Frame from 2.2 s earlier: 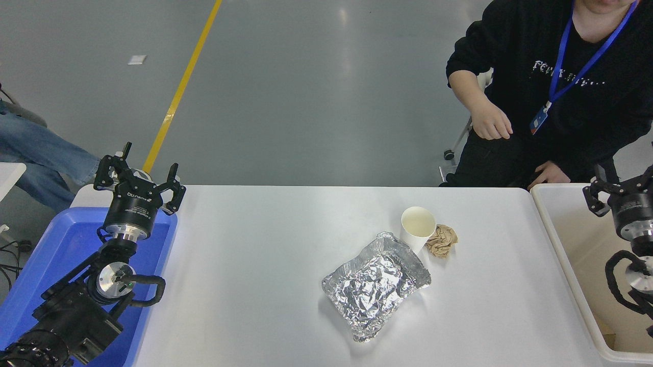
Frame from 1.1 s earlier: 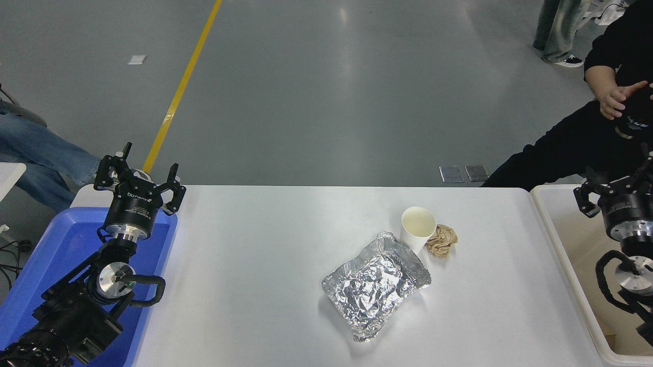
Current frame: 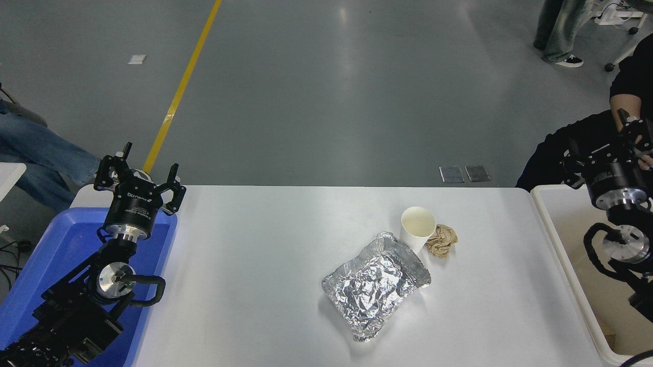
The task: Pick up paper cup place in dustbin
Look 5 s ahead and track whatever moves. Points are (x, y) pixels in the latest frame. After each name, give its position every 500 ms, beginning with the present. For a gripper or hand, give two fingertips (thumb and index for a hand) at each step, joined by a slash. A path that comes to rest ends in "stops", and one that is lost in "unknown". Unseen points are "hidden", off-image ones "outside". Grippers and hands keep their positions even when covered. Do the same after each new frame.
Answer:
human hand on the left: outside outside (633, 179)/(627, 187) (634, 179)/(629, 187) (638, 178)/(634, 186) (640, 171)/(638, 179) outside outside outside outside (652, 79)/(652, 96)
robot's right gripper: (617, 115)/(570, 141) (587, 61)/(553, 100) (525, 51)/(532, 91) (502, 75)/(538, 100) (456, 82)/(502, 96) (438, 126)/(488, 135) (451, 144)/(503, 151) (429, 179)/(480, 181) (420, 193)/(469, 195) (421, 202)/(464, 205) (426, 211)/(465, 214)

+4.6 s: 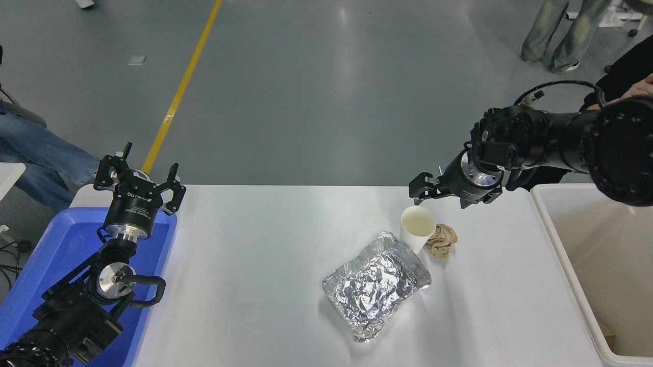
white paper cup: (417, 228) (417, 228) (417, 228) (420, 226) (418, 222) (412, 208) (418, 144) (438, 82) (495, 75) (564, 101) (624, 154)
robot's right gripper: (421, 203)/(464, 206) (427, 212)/(465, 216) (431, 221)/(464, 225) (442, 227)/(448, 228) (439, 226)/(439, 226) (431, 209)/(431, 209) (438, 142)/(438, 142) (466, 71)/(466, 71) (494, 66)/(494, 66) (593, 97)/(593, 97) outside

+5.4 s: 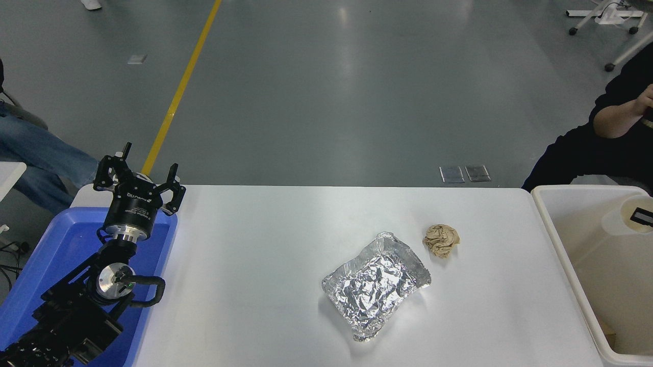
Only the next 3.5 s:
white paper cup: (629, 217) (625, 251) hidden hidden hidden hidden hidden hidden
robot's right gripper: outside (644, 256)/outside (631, 240)/outside (602, 176)/(645, 196) (524, 143)/(567, 151) (470, 140)/(515, 145) (435, 167)/(483, 172) (406, 190)/(458, 193)

